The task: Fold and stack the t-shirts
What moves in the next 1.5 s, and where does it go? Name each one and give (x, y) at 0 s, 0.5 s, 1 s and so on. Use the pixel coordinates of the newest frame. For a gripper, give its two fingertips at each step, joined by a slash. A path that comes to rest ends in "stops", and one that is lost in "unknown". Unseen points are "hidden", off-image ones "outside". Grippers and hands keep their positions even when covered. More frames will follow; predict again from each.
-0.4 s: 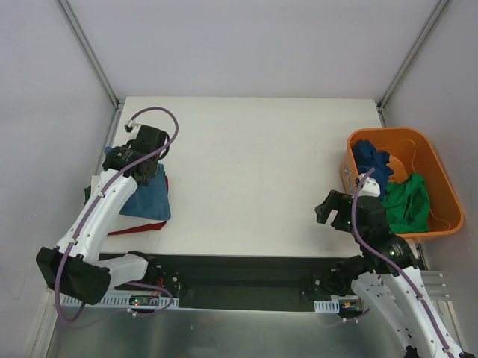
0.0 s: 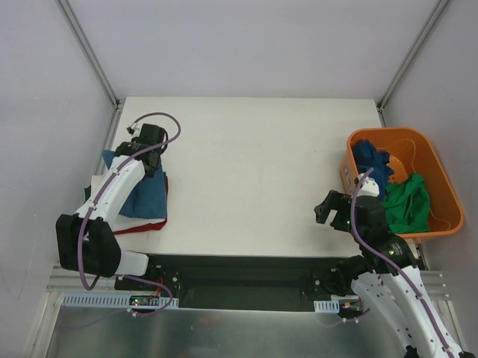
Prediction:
folded blue t-shirt: (137, 189) (123, 201) stops
robot's left gripper: (115, 177)/(116, 177) (100, 176)/(126, 180) (122, 167)/(151, 159) (182, 189)/(207, 188)
robot's right gripper: (317, 208)/(341, 213) (315, 209)/(339, 214) (312, 210)/(336, 214) (309, 206)/(333, 209)

